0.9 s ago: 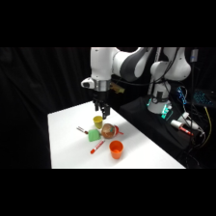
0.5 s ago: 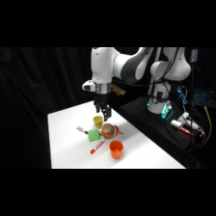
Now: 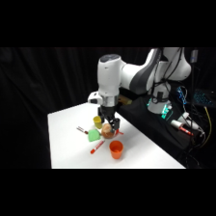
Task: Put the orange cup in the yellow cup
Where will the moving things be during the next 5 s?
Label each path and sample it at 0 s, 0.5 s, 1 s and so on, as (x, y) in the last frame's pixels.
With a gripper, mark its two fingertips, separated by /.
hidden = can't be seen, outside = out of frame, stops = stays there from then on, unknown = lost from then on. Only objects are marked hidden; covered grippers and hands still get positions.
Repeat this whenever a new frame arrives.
orange cup: (116, 150) (116, 150) (116, 150) (118, 150) (119, 151) (122, 150) (117, 144) (112, 139) (107, 131) (101, 122) (99, 117)
robot gripper: (103, 122)/(113, 133) (106, 130)/(117, 140) (108, 137)/(120, 147) (110, 142)/(122, 151) (114, 147)/(120, 151) (116, 148)/(118, 149) (112, 141)/(113, 143) (108, 135)/(109, 137) (103, 127)/(104, 129) (99, 119)/(100, 120) (98, 113)/(98, 114)

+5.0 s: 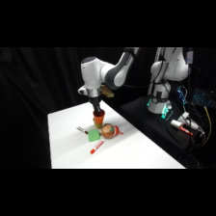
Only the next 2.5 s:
robot gripper: (98, 113)/(98, 114) (97, 110)/(98, 112) (97, 110)/(98, 112) (96, 109)/(98, 113) (95, 107)/(98, 113) (94, 106)/(98, 114)

